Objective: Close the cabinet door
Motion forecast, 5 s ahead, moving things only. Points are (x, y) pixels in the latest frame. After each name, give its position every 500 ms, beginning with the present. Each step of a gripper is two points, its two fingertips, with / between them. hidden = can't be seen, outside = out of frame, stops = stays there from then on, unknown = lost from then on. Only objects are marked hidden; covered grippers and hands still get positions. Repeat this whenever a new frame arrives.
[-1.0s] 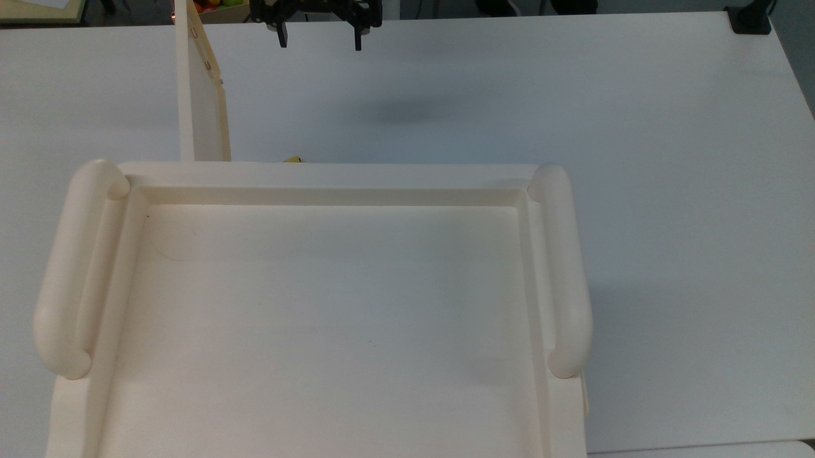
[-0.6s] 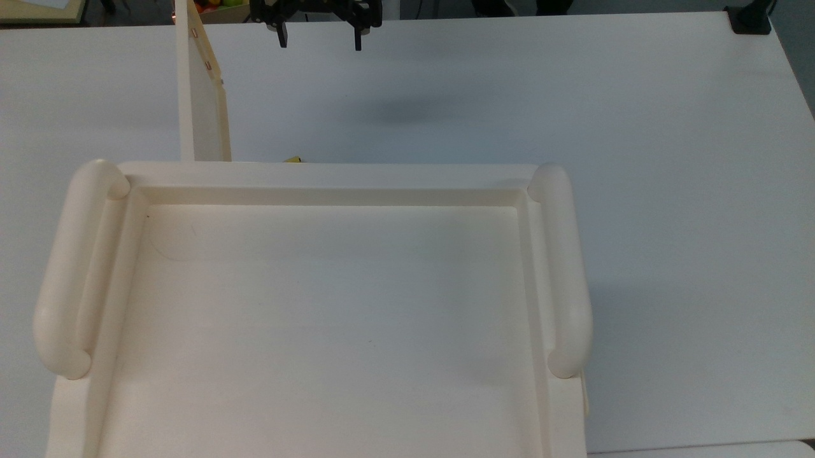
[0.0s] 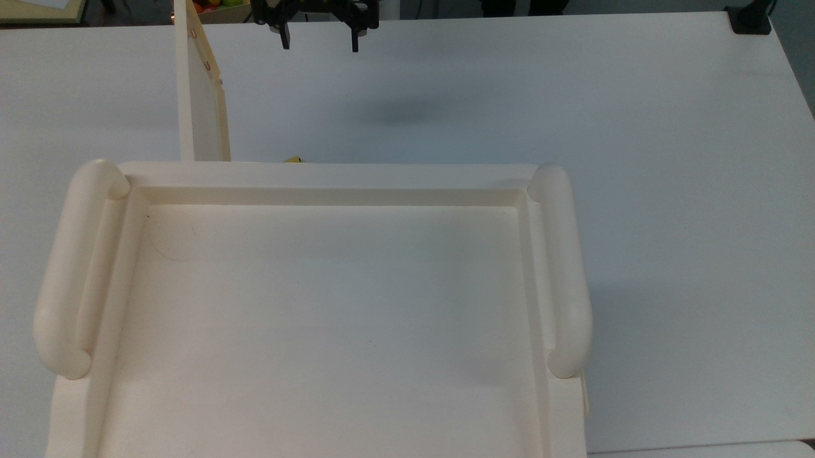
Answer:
white cabinet door: (204, 106) (204, 106) (204, 106) (204, 106) (204, 106) (204, 106) (236, 113) (323, 150) hidden hidden hidden
gripper: (289, 47)/(356, 48) (318, 55)/(329, 56) (314, 41)/(314, 41) outside outside (123, 23)/(124, 23) (211, 47)/(211, 47) (340, 91)/(340, 91) (342, 181)/(343, 181) (336, 190)/(337, 190) (335, 207)/(336, 207)

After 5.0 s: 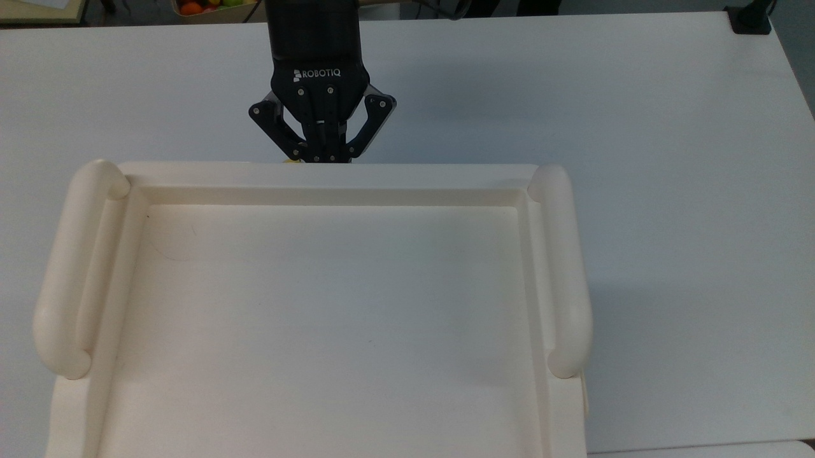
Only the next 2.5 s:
gripper: (335, 207)/(336, 207) (336, 211)/(337, 211) (330, 138)/(331, 138) (317, 57)/(319, 57) (292, 44)/(338, 48) (274, 36)/(344, 42)

